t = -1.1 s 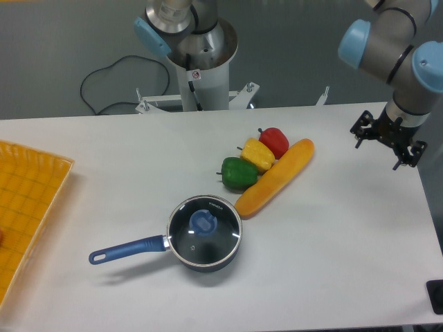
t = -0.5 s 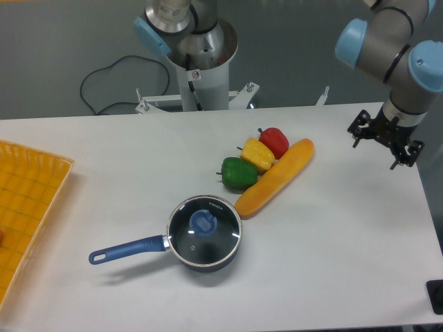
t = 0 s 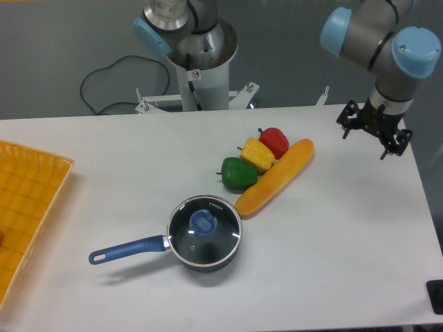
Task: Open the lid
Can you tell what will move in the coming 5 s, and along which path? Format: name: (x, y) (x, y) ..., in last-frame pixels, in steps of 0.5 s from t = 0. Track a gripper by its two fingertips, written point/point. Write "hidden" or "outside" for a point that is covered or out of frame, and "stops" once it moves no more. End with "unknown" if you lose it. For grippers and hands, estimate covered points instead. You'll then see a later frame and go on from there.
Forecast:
gripper: (383, 155)/(348, 136) (369, 154)/(331, 141) (329, 164)/(292, 149) (291, 163)/(256, 146) (261, 173)/(229, 154) (234, 183)/(204, 162) (232, 207)/(203, 183) (236, 224)/(206, 201) (232, 229)/(202, 205) (229, 230)/(200, 206) (224, 231)/(195, 206)

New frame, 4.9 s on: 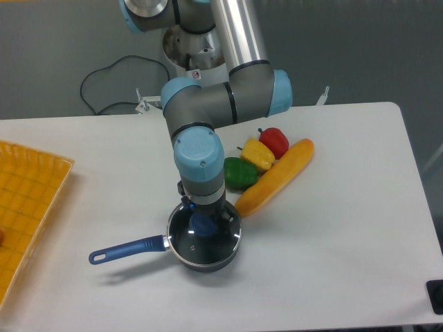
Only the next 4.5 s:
glass lid with blue knob: (205, 230) (205, 230) (205, 230) (205, 230) (205, 230) (202, 227) (203, 227) (210, 224) (230, 216) (251, 210)
gripper: (226, 230)/(197, 206) (221, 232)/(193, 208) (218, 233)/(190, 208) (217, 233)/(190, 209) (214, 233)/(188, 210) (211, 231)/(192, 214) (210, 230)/(195, 216) (216, 226)/(201, 213) (239, 216)/(223, 204) (267, 210)/(251, 198)

